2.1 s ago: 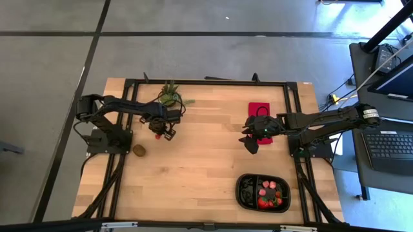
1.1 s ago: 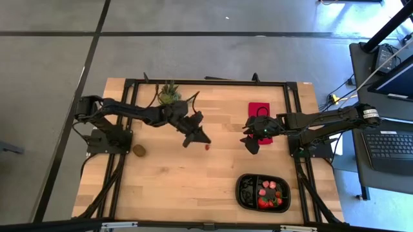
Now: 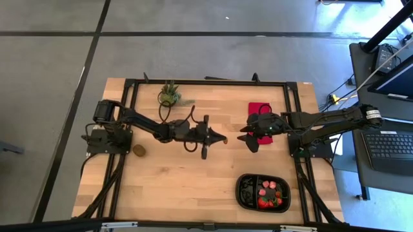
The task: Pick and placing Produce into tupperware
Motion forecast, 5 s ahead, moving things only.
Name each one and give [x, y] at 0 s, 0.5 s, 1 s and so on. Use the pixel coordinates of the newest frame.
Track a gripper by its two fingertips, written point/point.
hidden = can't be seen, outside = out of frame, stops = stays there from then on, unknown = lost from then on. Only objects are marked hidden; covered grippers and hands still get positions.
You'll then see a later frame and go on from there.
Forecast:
small red strawberry: [225, 141] [226, 139] [226, 136] [226, 133] [226, 134] [226, 134] [226, 134] [229, 137] [239, 150] hidden hidden
robot's left gripper: [226, 138]/[226, 138] [226, 132]/[226, 132] [227, 129]/[227, 129] [227, 129]/[227, 129] [227, 130]/[227, 130] [227, 130]/[227, 130] [227, 130]/[227, 130] [227, 129]/[227, 131] [225, 133]/[222, 143] stops
robot's right gripper: [238, 139]/[240, 132] [232, 136]/[233, 128] [231, 135]/[232, 127] [231, 137]/[232, 126] [226, 142]/[227, 129] [223, 142]/[223, 131] [223, 138]/[223, 134] [223, 138]/[223, 134] [231, 147]/[231, 143] [267, 182]/[269, 179] [267, 185]/[269, 181]

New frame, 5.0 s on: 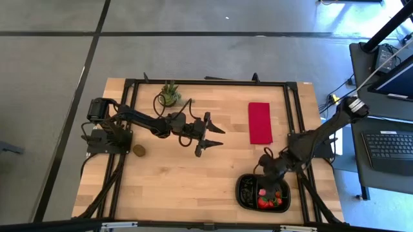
robot's left gripper: [225, 133]/[223, 143] [225, 132]/[224, 142] [225, 133]/[223, 143] [216, 137]/[213, 147] [191, 137]/[191, 146] [170, 133]/[173, 141] [162, 134]/[168, 145] [161, 137]/[165, 148] [152, 140]/[152, 152] [153, 140]/[153, 152] [147, 141]/[145, 154]
robot's right gripper: [267, 185]/[269, 181] [267, 189]/[270, 185] [269, 193]/[272, 189] [250, 163]/[251, 157] [237, 142]/[237, 135] [236, 134]/[235, 128] stops

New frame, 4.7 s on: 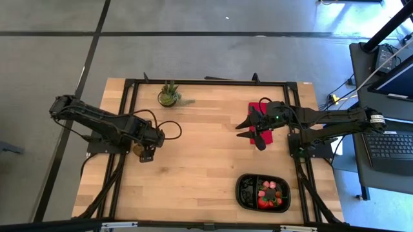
brown kiwi: [139, 151] hidden hidden hidden hidden hidden hidden hidden hidden hidden [200, 160]
robot's left gripper: [152, 140]/[153, 152] [146, 142]/[144, 155] [143, 144]/[141, 157] [143, 146]/[141, 158] [140, 145]/[139, 158] [140, 145]/[139, 158] [140, 145]/[140, 158] [141, 146]/[140, 158] [141, 147]/[141, 156] [152, 160]/[154, 169] [204, 153]/[202, 164]

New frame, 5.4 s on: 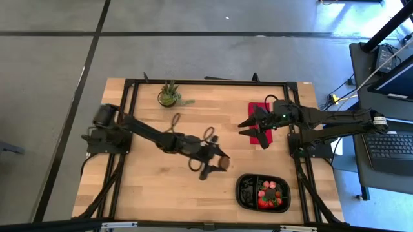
small red strawberry: [263, 188] hidden hidden hidden hidden hidden hidden [273, 192] stops
brown kiwi: [224, 163] [243, 174] [261, 185] [264, 188] [264, 188] [264, 188] [263, 188] [267, 185] stops
small pink strawberry: [266, 184] hidden hidden hidden hidden hidden hidden [276, 184] stops
robot's left gripper: [229, 159]/[226, 170] [261, 175]/[256, 186] [272, 184]/[267, 195] [272, 184]/[268, 195] [269, 185]/[265, 195] [270, 183]/[266, 194] [270, 182]/[265, 195] [266, 172]/[261, 186] [244, 130]/[239, 146] [203, 119]/[200, 137] [174, 117]/[173, 132]
robot's right gripper: [239, 133]/[238, 127] [242, 132]/[241, 125] [241, 128]/[241, 122] [241, 128]/[241, 122] [242, 130]/[242, 124] [242, 130]/[242, 124] [242, 130]/[242, 124] [243, 131]/[243, 125] [243, 130]/[243, 124] [256, 122]/[256, 115] [268, 125]/[267, 118]

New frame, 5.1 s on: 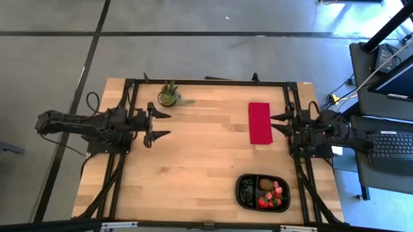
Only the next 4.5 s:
robot's left gripper: [172, 117]/[171, 131] [164, 119]/[163, 133] stops
robot's right gripper: [270, 125]/[270, 118] [268, 126]/[268, 119] [264, 126]/[265, 119] [262, 127]/[262, 120] stops

